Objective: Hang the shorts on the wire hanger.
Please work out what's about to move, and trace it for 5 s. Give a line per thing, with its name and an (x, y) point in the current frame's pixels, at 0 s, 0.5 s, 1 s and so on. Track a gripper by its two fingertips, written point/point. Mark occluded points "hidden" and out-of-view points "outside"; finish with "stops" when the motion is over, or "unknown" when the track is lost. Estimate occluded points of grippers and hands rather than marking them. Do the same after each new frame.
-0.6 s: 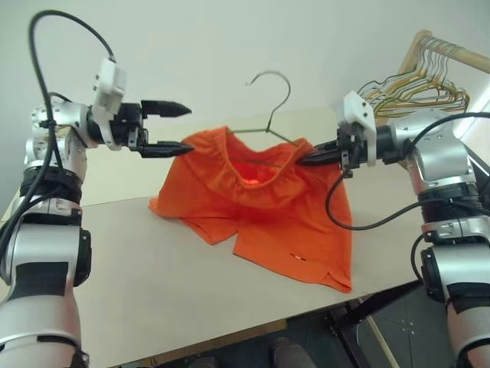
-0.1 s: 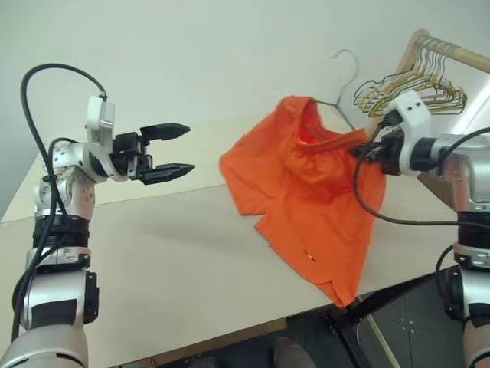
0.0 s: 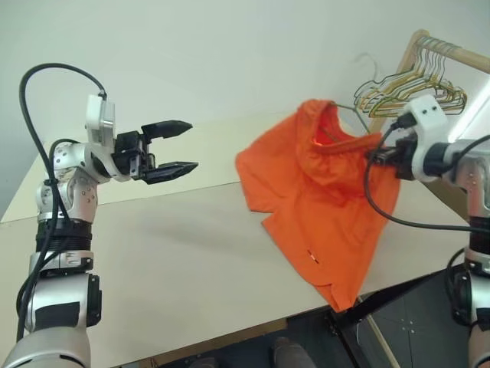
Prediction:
orange shorts: (322, 195) (364, 193) (406, 191) (426, 190) (430, 190) (433, 194) (434, 201) (434, 204) (430, 201) (449, 217) (465, 234)
green wire hanger: (348, 123) (404, 126) (460, 128) (485, 128) hidden hidden hidden hidden hidden hidden hidden
left gripper: (193, 126)/(198, 164) (195, 124)/(204, 160) (197, 121)/(210, 156) (200, 126)/(215, 159) (203, 131)/(219, 163) (204, 133)/(220, 165) (204, 133)/(220, 165) (200, 135)/(216, 167) (189, 141)/(206, 172) (158, 168)/(180, 194) (142, 188)/(165, 212)
right gripper: (366, 153)/(365, 156) (401, 148)/(400, 151) (436, 143)/(435, 146) (460, 136)/(459, 139) (468, 136)/(467, 139) (470, 139)/(469, 142) outside outside (389, 84)/(394, 107) (317, 135)/(316, 156) (285, 160)/(272, 187)

